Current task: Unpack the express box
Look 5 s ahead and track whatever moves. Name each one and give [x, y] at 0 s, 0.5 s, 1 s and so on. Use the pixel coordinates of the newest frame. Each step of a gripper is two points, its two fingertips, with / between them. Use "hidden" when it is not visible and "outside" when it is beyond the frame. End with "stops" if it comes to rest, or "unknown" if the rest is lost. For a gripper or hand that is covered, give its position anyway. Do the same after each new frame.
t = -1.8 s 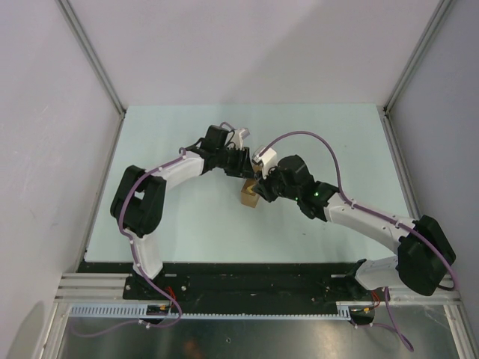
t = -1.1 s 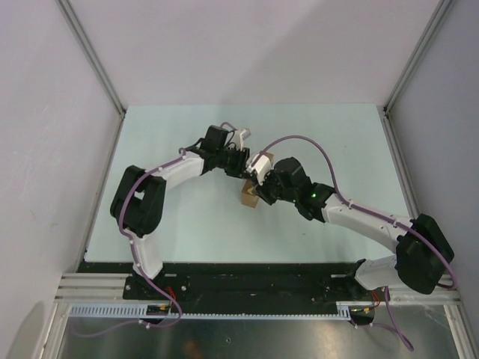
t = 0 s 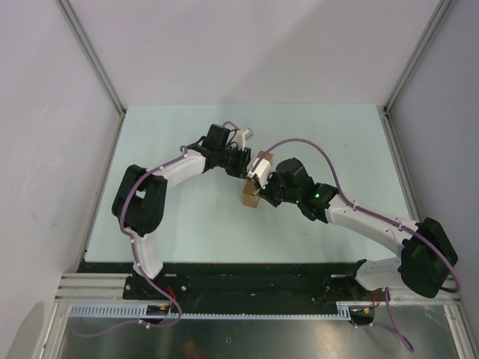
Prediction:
brown cardboard box: [257, 179] [257, 179] [257, 179] [257, 179] [256, 181] [252, 182] [252, 182] [252, 182] [252, 182] [251, 182] [240, 180]
yellow utility knife: [264, 192] [263, 192] [263, 193] [280, 178] [296, 175] [303, 183] [307, 189] [310, 192] [310, 192] hidden hidden
robot's left gripper: [250, 177]/[254, 179] [250, 177]/[254, 178] [250, 177]/[254, 178] [250, 177]/[254, 179] [246, 176]/[253, 178] [238, 178]/[248, 180] [236, 175]/[248, 178] [240, 174]/[253, 180] [247, 171]/[261, 178] [246, 174]/[259, 180] [228, 176]/[239, 176]
robot's right gripper: [259, 192]/[260, 190] [259, 193]/[260, 191] [258, 193]/[259, 191] [275, 177]/[276, 175] [295, 171]/[297, 171] [300, 182]/[302, 182] [304, 183]/[315, 191] [316, 172]/[335, 184] [286, 181]/[306, 189] [270, 185]/[288, 192] [262, 182]/[279, 187]

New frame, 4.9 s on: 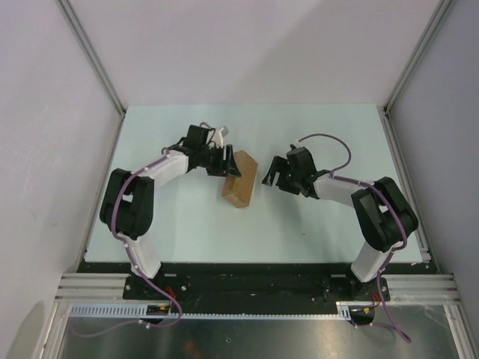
brown cardboard box: [240, 179] [238, 186] [237, 190] stops
robot's left gripper: [230, 175]/[241, 175] [228, 181]/[239, 180] [220, 188]/[234, 187] [216, 183]/[225, 182] [219, 182]/[223, 182] [218, 182]/[223, 181] [217, 177]/[222, 176] stops
robot's right gripper: [263, 182]/[281, 187] [256, 176]/[274, 180] [249, 174]/[265, 176] [243, 179]/[244, 179] [234, 182]/[240, 180] [229, 183]/[242, 178] stops

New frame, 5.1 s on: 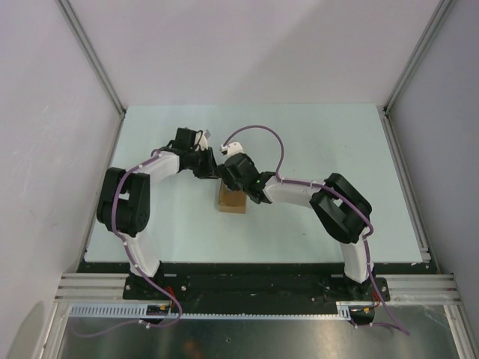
brown cardboard box: [234, 188] [233, 188] [228, 188] [229, 188] [232, 188] [236, 188] [238, 188] [244, 187] [251, 185] stops
robot's left gripper: [218, 177]/[220, 176] [216, 177]/[218, 177] [210, 185]/[212, 184] [210, 185]/[213, 184] [212, 187]/[214, 186] [218, 191]/[219, 191] [218, 193]/[219, 192] [219, 194]/[219, 194] [219, 194]/[220, 193] [232, 193]/[233, 192] [238, 188]/[239, 187]
robot's right gripper: [229, 182]/[242, 176] [230, 181]/[241, 176] [232, 179]/[241, 176] [229, 181]/[245, 175] [229, 181]/[247, 175] [222, 186]/[239, 179] [231, 185]/[242, 179] [240, 183]/[251, 177] [252, 172]/[264, 168] [246, 179]/[263, 172] [249, 183]/[266, 177]

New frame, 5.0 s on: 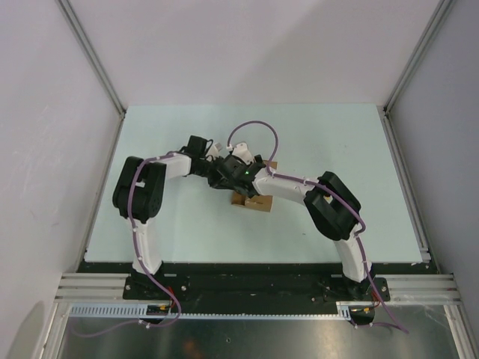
white tube with green cap: hidden hidden hidden [274, 185] [274, 185] [274, 185] [274, 185] [274, 185] [271, 184] [249, 181] [226, 179]
robot's left gripper: [237, 188]/[238, 187] [239, 193]/[240, 192] [239, 193]/[239, 192] [238, 193]/[239, 192] [242, 188]/[248, 185] [268, 184]/[276, 183] [266, 188]/[277, 187] [270, 189]/[280, 189] [277, 188]/[278, 188] [262, 186]/[263, 186] [223, 177]/[223, 177]
robot's right gripper: [249, 183]/[266, 176] [250, 183]/[266, 177] [263, 176]/[280, 172] [281, 178]/[297, 176] [282, 178]/[293, 178] stops

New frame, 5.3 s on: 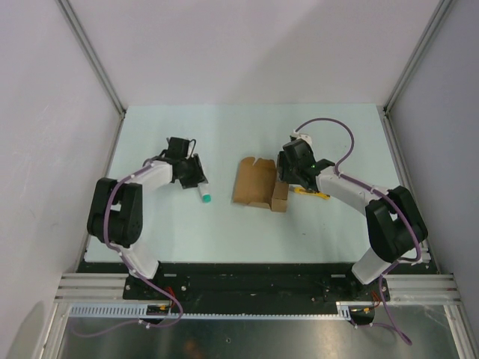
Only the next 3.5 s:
robot's left gripper: [198, 184]/[207, 181] [188, 175]/[205, 168] [181, 171]/[199, 164] [181, 170]/[200, 162] [181, 169]/[201, 161] [175, 151]/[196, 145] [160, 124]/[184, 121] unknown
robot's right gripper: [281, 176]/[296, 178] [276, 175]/[296, 175] [274, 175]/[296, 175] [270, 176]/[292, 176] [269, 175]/[293, 174] [312, 140]/[339, 148] [333, 131]/[360, 142] unknown

